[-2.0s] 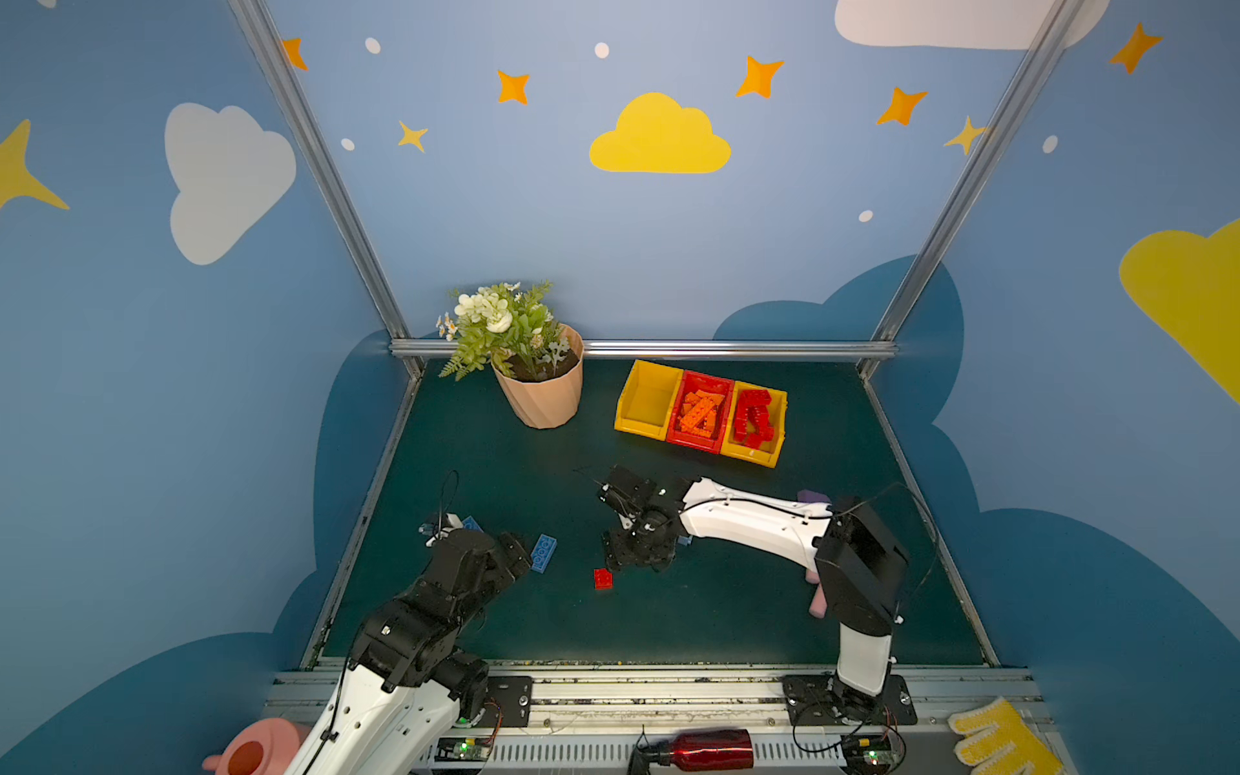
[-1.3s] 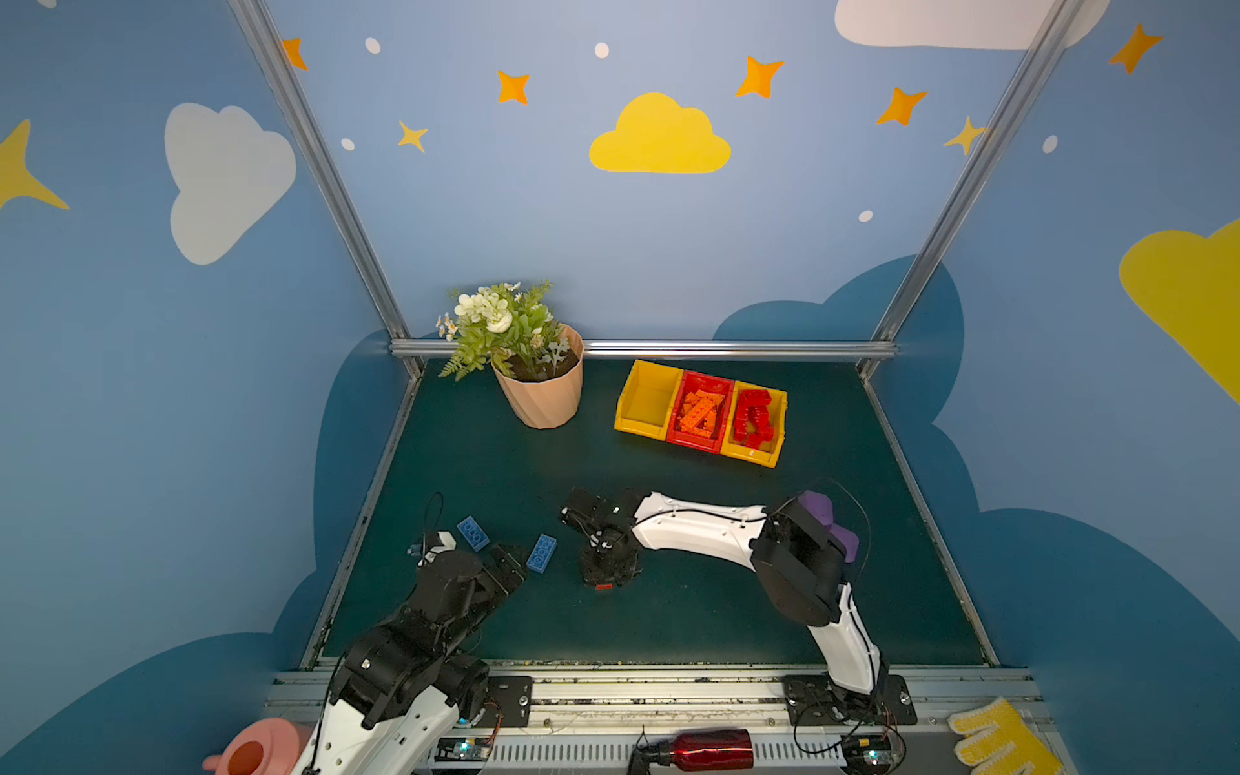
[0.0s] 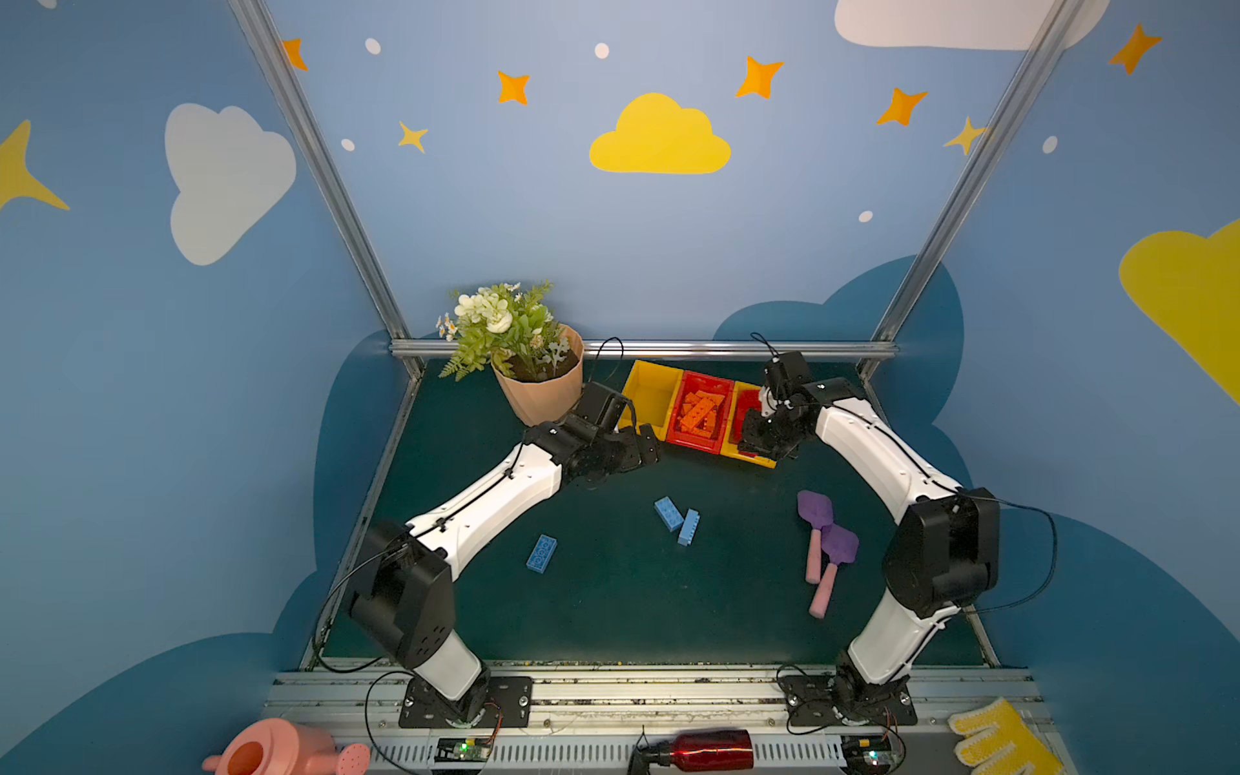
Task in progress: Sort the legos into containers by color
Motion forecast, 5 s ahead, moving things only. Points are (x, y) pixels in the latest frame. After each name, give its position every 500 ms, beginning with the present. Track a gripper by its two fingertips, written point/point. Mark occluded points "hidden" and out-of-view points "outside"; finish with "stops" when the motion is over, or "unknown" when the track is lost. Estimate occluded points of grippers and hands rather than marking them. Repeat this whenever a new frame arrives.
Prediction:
blue lego brick: (668, 513) (668, 513) (668, 513) (668, 513) (668, 513) (668, 513) (664, 505) (659, 407) (637, 409) stops
left gripper: (651, 428)/(657, 457) (647, 422)/(651, 453) (639, 421)/(645, 452) (622, 440)/(630, 471) (558, 500)/(570, 529) (541, 508)/(554, 535) (539, 483)/(553, 511) (533, 442)/(548, 471) (523, 444)/(539, 473) (525, 442)/(541, 471) (601, 471)/(608, 500)
right gripper: (746, 444)/(765, 448) (752, 420)/(771, 426) (752, 414)/(779, 428) (748, 415)/(779, 430) (657, 488)/(699, 492) (657, 506)/(690, 508) (652, 499)/(678, 498) (651, 405)/(670, 407) (626, 393)/(651, 401) (647, 370)/(661, 386) (697, 480)/(740, 498)

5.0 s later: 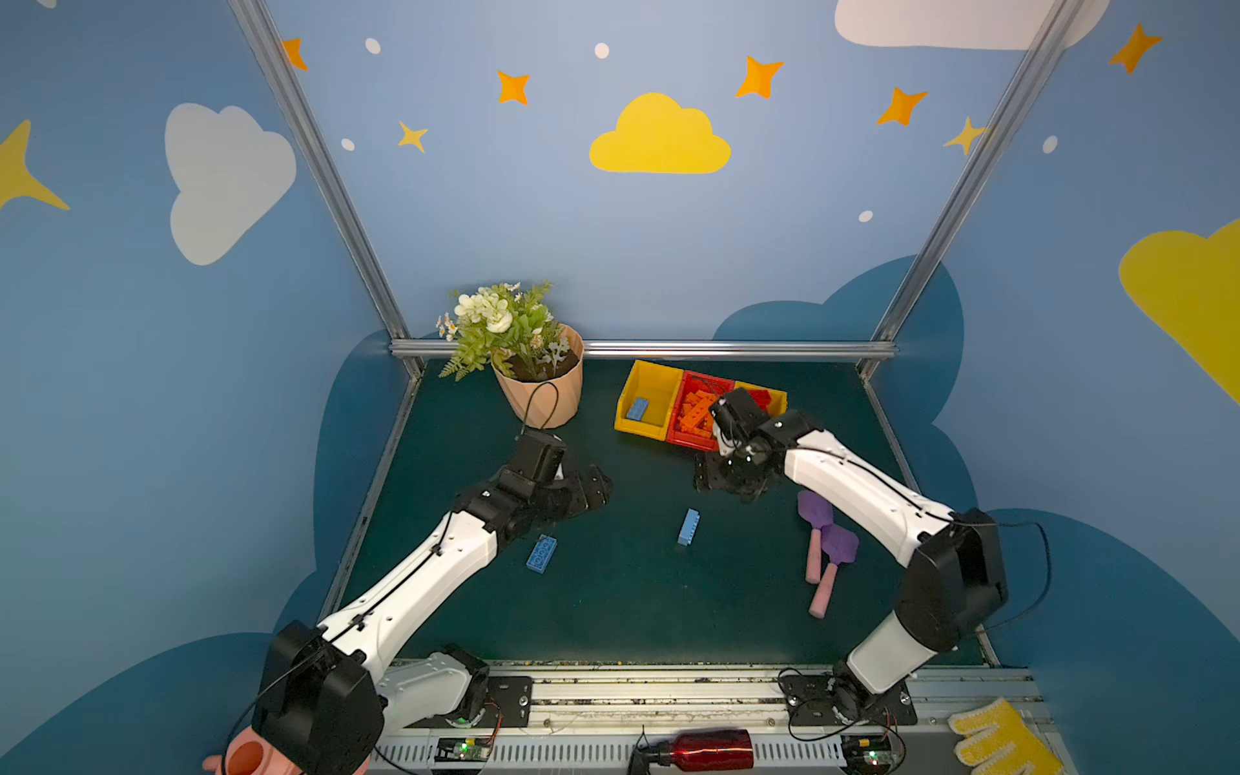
blue lego brick: (688, 527) (688, 527) (688, 527) (686, 527) (677, 486) (666, 405) (645, 395) stops
blue lego brick: (542, 554) (542, 554) (542, 554) (542, 554) (542, 554) (542, 554) (542, 554) (542, 554) (542, 554) (560, 553) (575, 547)
left gripper: (601, 471)/(608, 500) (634, 484)/(637, 513) (606, 498)/(612, 529) (580, 495)/(586, 528) (564, 484)/(571, 517) (548, 471)/(559, 506) (539, 465)/(548, 500) (548, 506)/(556, 533) (523, 560)/(564, 544) (543, 552)/(580, 548) (559, 542)/(593, 541)
right gripper: (697, 480)/(740, 498) (696, 531)/(738, 548) (672, 523)/(709, 533) (672, 520)/(702, 527) (666, 477)/(691, 483) (660, 396)/(679, 405) (641, 378)/(663, 391) (661, 366)/(678, 384) (709, 442)/(707, 469) (734, 461)/(730, 490) (747, 475)/(745, 502)

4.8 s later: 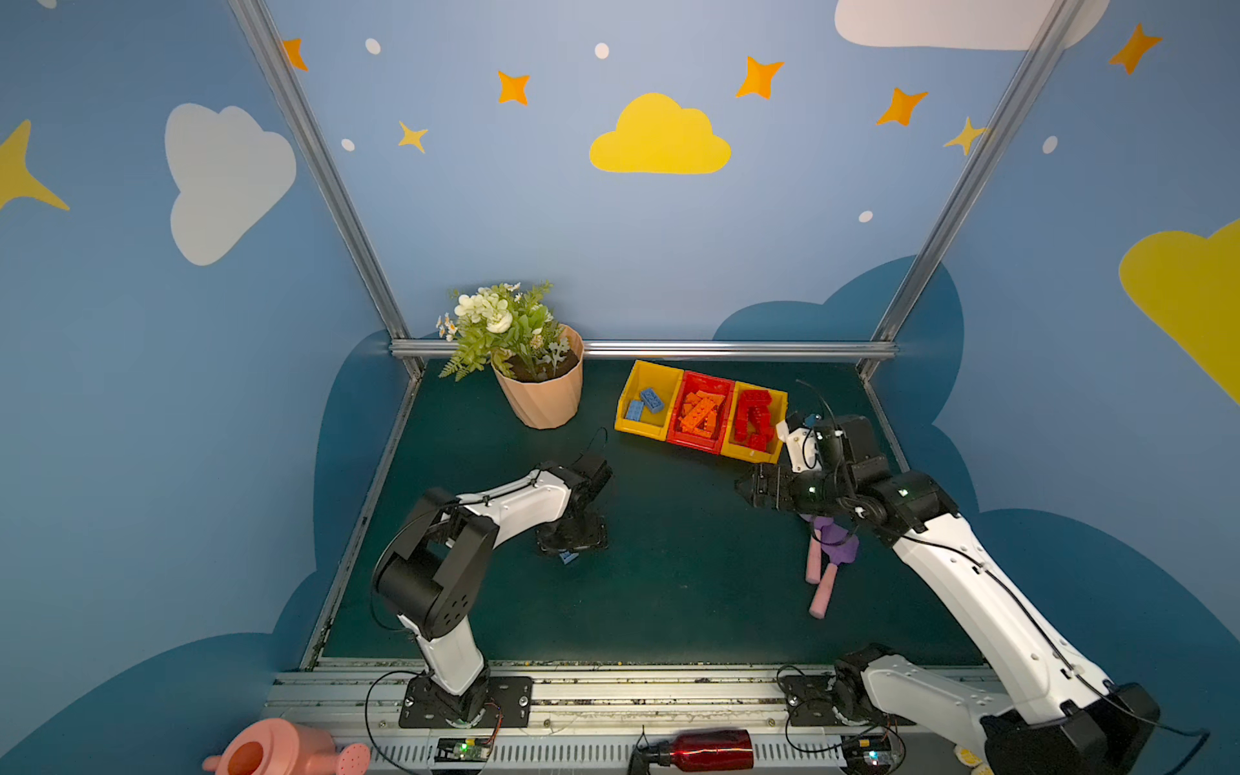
blue lego brick: (572, 550) (585, 534) (613, 476) (631, 405) (640, 408) (648, 410) stops
blue lego brick: hidden hidden hidden (473, 533) (473, 533) (473, 533) hidden hidden (473, 533) (481, 533) (560, 464)
left gripper: (554, 546)/(591, 544) (570, 529)/(600, 526) (598, 471)/(625, 467) (617, 402)/(636, 397) (614, 398)/(628, 406) (610, 393)/(621, 415) (554, 453)/(572, 458) (472, 550)/(507, 512) (452, 553)/(490, 517) (465, 540)/(496, 516) (547, 469)/(569, 451)
right gripper: (744, 475)/(742, 502) (750, 474)/(748, 501) (755, 472)/(753, 499) (776, 477)/(774, 502) (772, 478)/(770, 504) (767, 478)/(765, 505) (731, 476)/(728, 503) (674, 475)/(670, 500) (677, 482)/(675, 508) (700, 479)/(698, 507) (732, 479)/(730, 508)

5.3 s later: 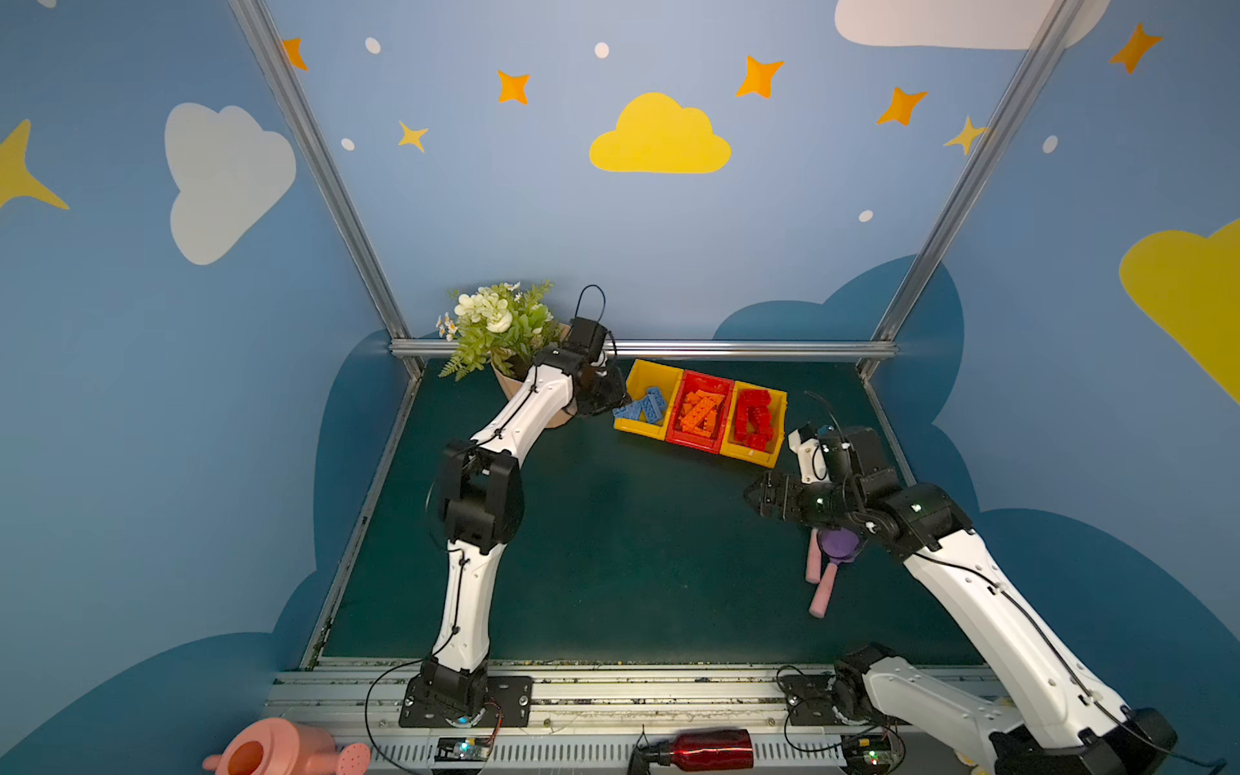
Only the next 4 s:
blue lego brick: (622, 409) (640, 403) (648, 401) stops
left gripper: (610, 413)/(628, 397) (629, 398)/(649, 384) (635, 386)/(649, 390) (641, 370)/(645, 399) (513, 498)/(519, 529) (490, 490)/(500, 517) (508, 480)/(513, 507) (515, 472)/(519, 499) (517, 473)/(521, 500)
right gripper: (754, 480)/(752, 510) (771, 488)/(769, 517) (777, 489)/(775, 518) (781, 488)/(779, 517) (769, 488)/(771, 519) (796, 479)/(794, 506) (789, 479)/(790, 505) stops

